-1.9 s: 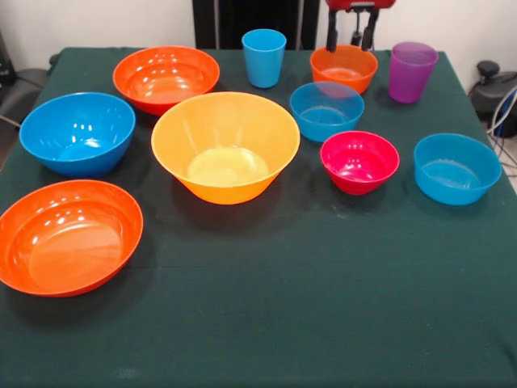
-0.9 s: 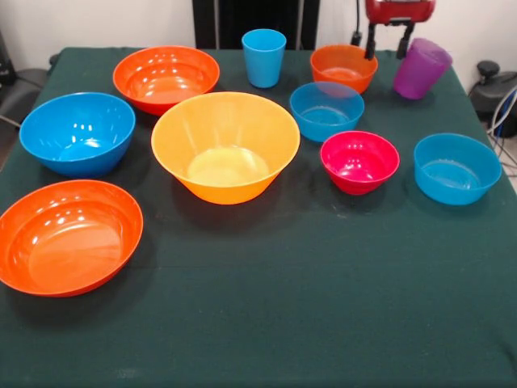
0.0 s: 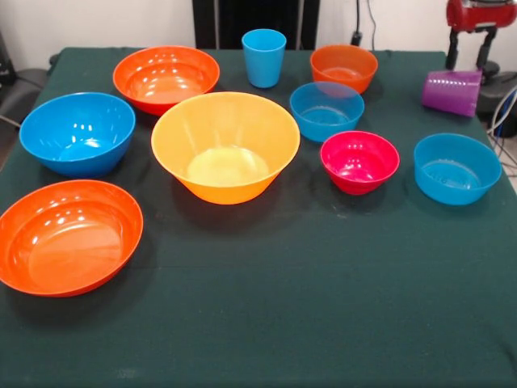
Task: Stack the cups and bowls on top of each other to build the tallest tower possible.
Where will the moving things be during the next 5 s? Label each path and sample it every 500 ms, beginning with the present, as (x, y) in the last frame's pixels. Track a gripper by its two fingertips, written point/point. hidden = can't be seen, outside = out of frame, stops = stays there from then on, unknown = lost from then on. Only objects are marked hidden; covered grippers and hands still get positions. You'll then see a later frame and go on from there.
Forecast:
purple cup: (452, 92) (448, 106) (445, 109) (447, 107) (449, 105) stops
robot gripper: (449, 69)/(480, 68) (436, 75)/(469, 73) (439, 84)/(473, 84) (432, 84)/(468, 83) (414, 67)/(455, 67) outside outside outside outside outside outside

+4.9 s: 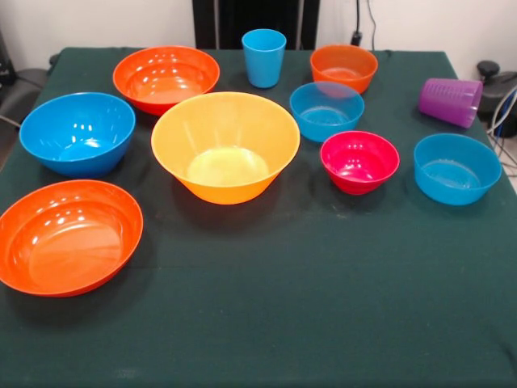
robot gripper: outside outside outside outside outside outside (233, 4)/(263, 3) (230, 16)/(259, 15) (228, 25)/(257, 24) (228, 32)/(257, 30) (232, 34)/(262, 33)

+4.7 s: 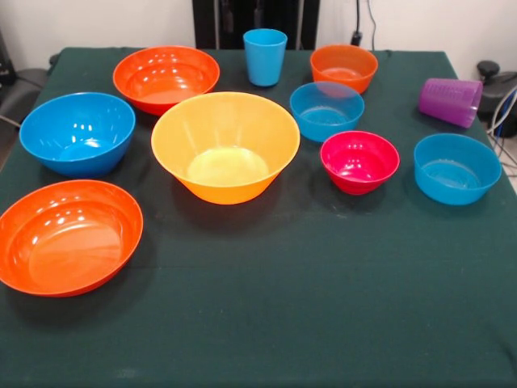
light blue cup: (265, 57) (266, 53) (257, 61) (255, 73) (252, 84) (244, 91) (231, 96) (234, 98) (239, 99) (249, 108) (268, 140)
large yellow bowl: (225, 146) (225, 146) (225, 146) (225, 146) (225, 146) (221, 153) (217, 157) (216, 157) (216, 158) (206, 167) (184, 179)
wide shallow orange bowl: (68, 238) (68, 238) (68, 238) (68, 238) (68, 238) (68, 238) (68, 238) (68, 238) (68, 238) (68, 238) (52, 246)
robot gripper: (229, 32)/(258, 31) (235, 36)/(264, 34) (236, 49)/(267, 48) (239, 59)/(271, 58) (239, 69)/(271, 68) (229, 78)/(263, 78) (217, 79)/(251, 78) (213, 83)/(248, 81) (212, 94)/(247, 90) (212, 117)/(249, 111) (213, 140)/(240, 132)

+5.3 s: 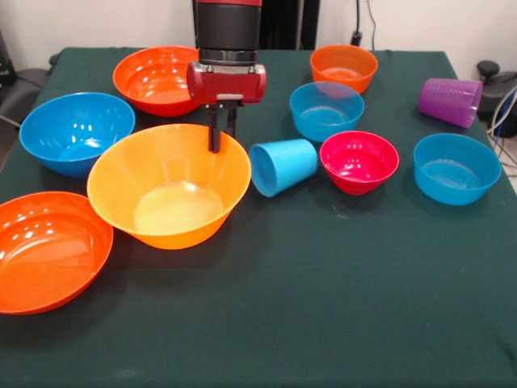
light blue cup: (282, 167) (289, 175) stops
large yellow bowl: (169, 185) (158, 186) (154, 183) (160, 185) stops
wide shallow orange bowl: (36, 253) (27, 258) (22, 260) stops
robot gripper: (214, 152)/(229, 143) (198, 150)/(215, 141) (198, 146)/(215, 137) (190, 145)/(222, 141) (187, 147)/(227, 145) (191, 144)/(231, 142) (228, 126)/(268, 125) (323, 127)/(361, 119) (400, 137)/(437, 122) (395, 143)/(433, 127) (378, 140)/(414, 122)

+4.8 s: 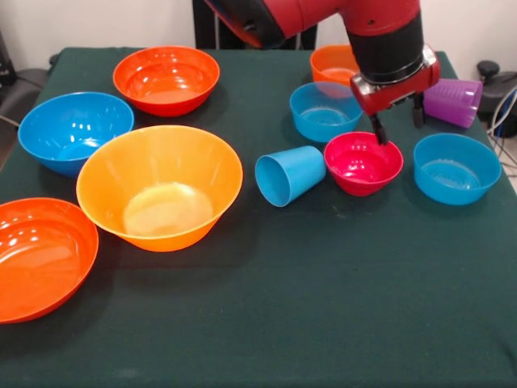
large yellow bowl: (159, 188) (159, 188) (159, 188) (159, 188) (159, 188) (159, 188) (159, 188) (159, 188) (159, 188) (152, 185) (142, 178)
robot gripper: (383, 144)/(419, 126) (371, 135)/(407, 117) (360, 129)/(396, 110) (350, 150)/(385, 128) (344, 180)/(377, 154) (333, 187)/(367, 161) (311, 200)/(342, 174) (292, 223)/(325, 193) (274, 223)/(305, 191) (241, 216)/(273, 186) (223, 213)/(255, 184)

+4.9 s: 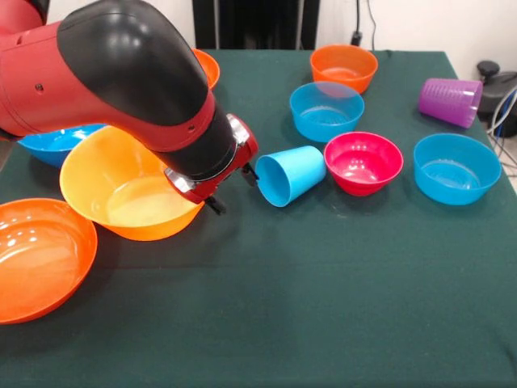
robot gripper: (222, 213)/(254, 184) (227, 213)/(258, 185) (234, 202)/(264, 173) (239, 190)/(268, 160) (242, 178)/(269, 149) (246, 170)/(271, 140) (268, 167)/(292, 138) (283, 159)/(308, 131) (276, 157)/(299, 126) (272, 156)/(295, 123) (276, 158)/(301, 126)

